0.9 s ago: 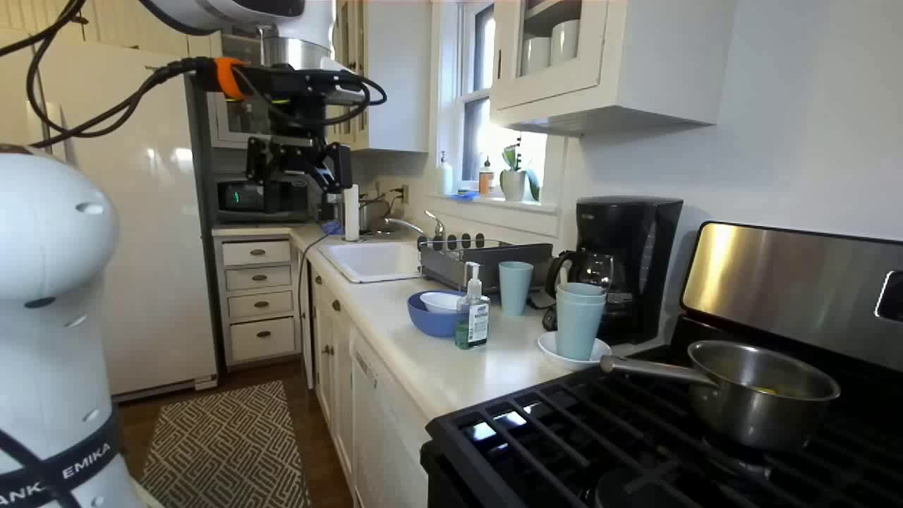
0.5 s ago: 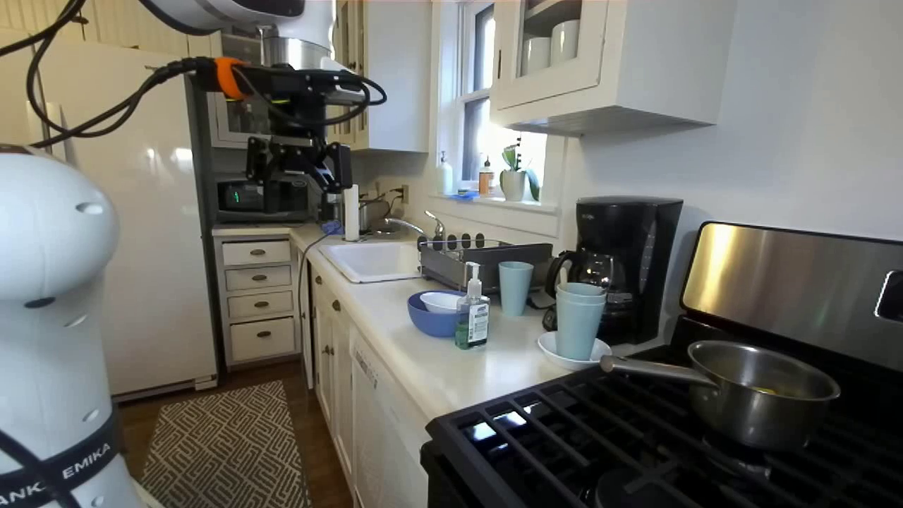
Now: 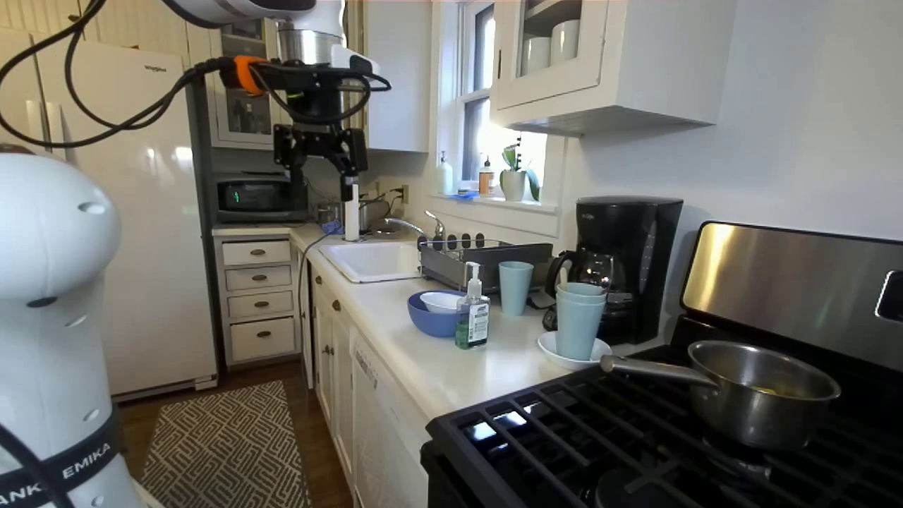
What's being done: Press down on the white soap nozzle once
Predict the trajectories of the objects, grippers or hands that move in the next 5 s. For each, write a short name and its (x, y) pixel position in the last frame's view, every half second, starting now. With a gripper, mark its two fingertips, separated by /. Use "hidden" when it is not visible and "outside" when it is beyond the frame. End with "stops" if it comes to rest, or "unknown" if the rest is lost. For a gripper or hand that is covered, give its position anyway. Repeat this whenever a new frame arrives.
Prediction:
gripper: (348, 202)/(303, 196) (391, 197)/(359, 190) (420, 209)/(407, 205) (443, 218)/(442, 218) (452, 228)/(452, 228) (454, 232)/(454, 232) (468, 243)/(468, 243) (481, 252)/(481, 252) (473, 259)/(473, 259) stops

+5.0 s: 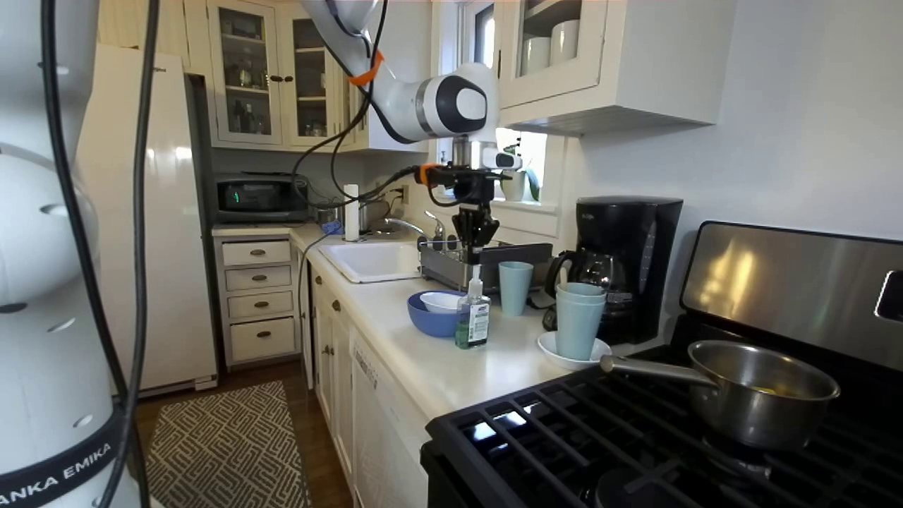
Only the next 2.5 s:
gripper: (475, 264)/(475, 264) (473, 267)/(472, 267) (473, 273)/(473, 273) (473, 273)/(473, 273) (466, 259)/(466, 259) (448, 240)/(448, 240)

